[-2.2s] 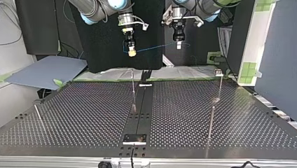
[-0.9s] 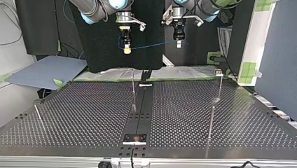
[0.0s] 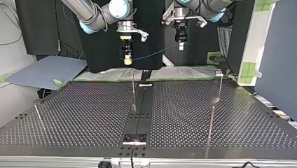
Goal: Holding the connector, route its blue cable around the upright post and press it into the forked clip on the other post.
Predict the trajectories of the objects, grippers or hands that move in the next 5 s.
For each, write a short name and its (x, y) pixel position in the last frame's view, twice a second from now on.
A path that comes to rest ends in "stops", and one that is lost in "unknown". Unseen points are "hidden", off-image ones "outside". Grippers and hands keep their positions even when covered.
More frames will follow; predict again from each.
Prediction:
thin blue cable: (159, 52) (161, 58) (163, 64) (166, 72) (170, 80) (174, 89) (180, 97) (187, 108) (191, 113) stops
robot's left gripper: (181, 49) (183, 59) (190, 65) (197, 74) (206, 80) (211, 90) (224, 104) (240, 121) (243, 128) (242, 130) (232, 126)
robot's right gripper: (129, 61) (127, 64) (128, 73) (128, 81) (131, 91) (133, 101) (135, 107) (136, 111) (138, 115) (143, 115) (143, 114)

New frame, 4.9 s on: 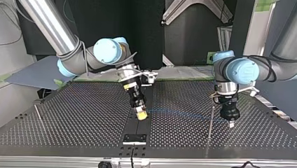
thin blue cable: (190, 114) (188, 116) (187, 114) (189, 110) (189, 105) (189, 100) (188, 98) (187, 95) (185, 92) (184, 90) (183, 89)
robot's left gripper: (232, 127) (227, 124) (223, 124) (224, 124) (221, 122) stops
robot's right gripper: (143, 114) (140, 111) (139, 105) (143, 97) (144, 88) (145, 75) (143, 71) (139, 67) (136, 60) (133, 53) (130, 50)

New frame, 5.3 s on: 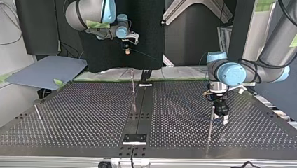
robot's left gripper: (222, 121) (222, 121) (223, 121) (223, 121) (222, 120) (222, 120) (220, 119) (221, 119) (223, 118) (225, 113) (227, 110)
robot's right gripper: (128, 51) (125, 55) (122, 58) (119, 60) (116, 61) (111, 59) stops

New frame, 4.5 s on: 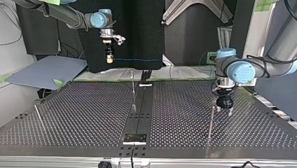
robot's left gripper: (225, 113) (227, 110) (226, 105) (223, 98) (218, 95) (210, 92) (211, 93) (211, 95) (220, 99) (229, 101) (244, 105)

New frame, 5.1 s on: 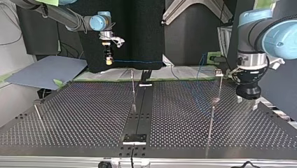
robot's left gripper: (248, 105) (257, 111) (228, 105) (224, 102) (230, 98) (231, 97) (230, 96) (231, 102) (212, 108) (194, 110) (184, 101)

